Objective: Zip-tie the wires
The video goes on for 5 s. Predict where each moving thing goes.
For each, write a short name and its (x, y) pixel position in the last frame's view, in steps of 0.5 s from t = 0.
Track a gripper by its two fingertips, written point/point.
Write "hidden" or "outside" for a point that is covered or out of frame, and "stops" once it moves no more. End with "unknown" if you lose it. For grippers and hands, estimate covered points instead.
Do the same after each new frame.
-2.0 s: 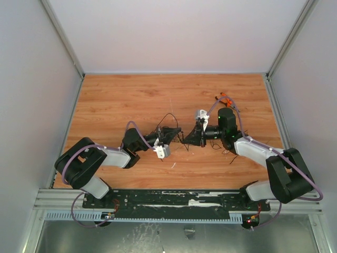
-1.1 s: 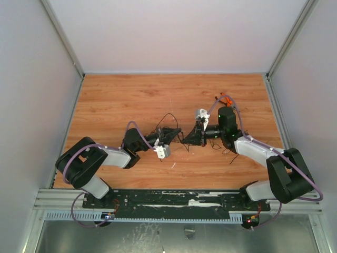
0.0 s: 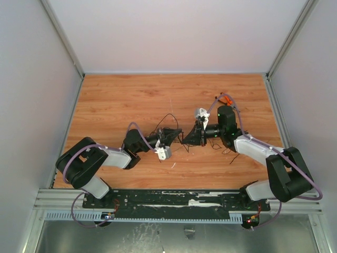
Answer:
black zip tie: (182, 140) (183, 139) (183, 139) (183, 139) (184, 139) (183, 140) (178, 146) (176, 149) stops
right gripper: (182, 141)/(182, 143) (182, 139)/(182, 141) (183, 138)/(183, 140) (183, 136)/(183, 138) (183, 135)/(183, 137) (183, 134)/(183, 136) (184, 134)/(184, 136) (186, 132)/(188, 135) (191, 129)/(197, 135) (195, 130)/(204, 144) (194, 134)/(194, 148)

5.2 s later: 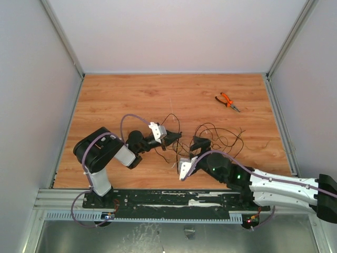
right gripper: (193, 137)/(190, 150) (189, 145)/(186, 161) (186, 150)/(184, 169) (183, 150)/(180, 169) (181, 147)/(177, 167) (180, 144)/(175, 163) (176, 146)/(173, 166) (173, 149)/(171, 170) (174, 149)/(171, 170) (175, 149)/(172, 170) (173, 152)/(171, 173)

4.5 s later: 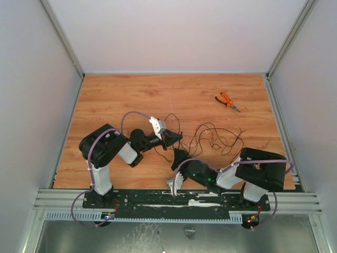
black zip tie: (177, 153) (177, 154) (177, 155) (176, 155) (174, 155) (174, 152) (179, 146) (181, 142) (183, 140) (184, 138) (184, 137)
left gripper: (182, 135)/(182, 138) (182, 136)/(182, 138) (183, 137)/(183, 139) (183, 137)/(183, 139) (183, 138)/(183, 140) (183, 138)/(183, 140) (184, 136)/(184, 139) (184, 133)/(184, 135) (184, 128)/(184, 130) (184, 125)/(184, 127) (184, 125)/(184, 127)
right gripper: (175, 149)/(172, 170) (173, 152)/(171, 173) (172, 156)/(170, 176) (171, 158)/(169, 177) (168, 159)/(167, 176) (169, 157)/(169, 169) (175, 154)/(175, 159) (179, 151)/(180, 153) (183, 149)/(183, 150) (184, 146)/(184, 148) (183, 145)/(183, 147)

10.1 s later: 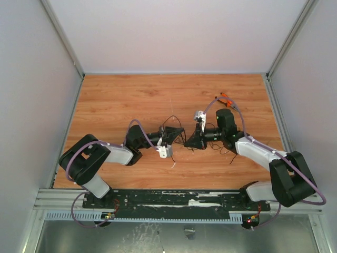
black zip tie: (185, 138) (185, 139) (186, 139) (186, 140) (186, 141) (186, 141) (186, 142) (187, 142) (187, 143) (187, 145) (187, 146)
left gripper: (184, 128)/(184, 130) (185, 129)/(185, 131) (185, 130)/(185, 132) (185, 131)/(185, 133) (185, 133)/(185, 135) (185, 133)/(185, 135) (185, 134)/(185, 136) (186, 135)/(186, 137) (186, 137)/(186, 139) (185, 139)/(185, 141) (185, 142)/(185, 143)

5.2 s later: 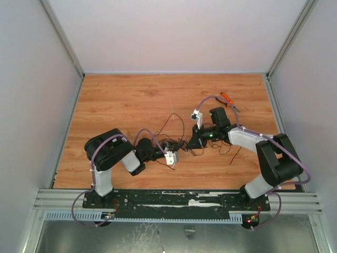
black zip tie: (187, 147) (187, 148) (187, 149) (178, 161) (178, 160) (178, 158) (179, 155) (179, 152) (179, 149) (175, 119) (156, 101)
left gripper: (185, 142)/(185, 144) (185, 144)/(185, 146) (185, 145)/(185, 147) (185, 145)/(185, 147) (185, 144)/(185, 145) (185, 140)/(185, 141) (184, 136)/(185, 137) (183, 132)/(183, 134) (182, 128)/(182, 130) (174, 100)/(175, 101) (152, 83)/(154, 84)
right gripper: (186, 147)/(186, 149) (186, 147)/(186, 149) (186, 147)/(186, 149) (185, 142)/(187, 144) (186, 142)/(189, 144) (189, 144)/(198, 149) (193, 147)/(206, 154) (191, 149)/(202, 155) (189, 150)/(199, 155) (189, 142)/(199, 149) (185, 145)/(195, 151)

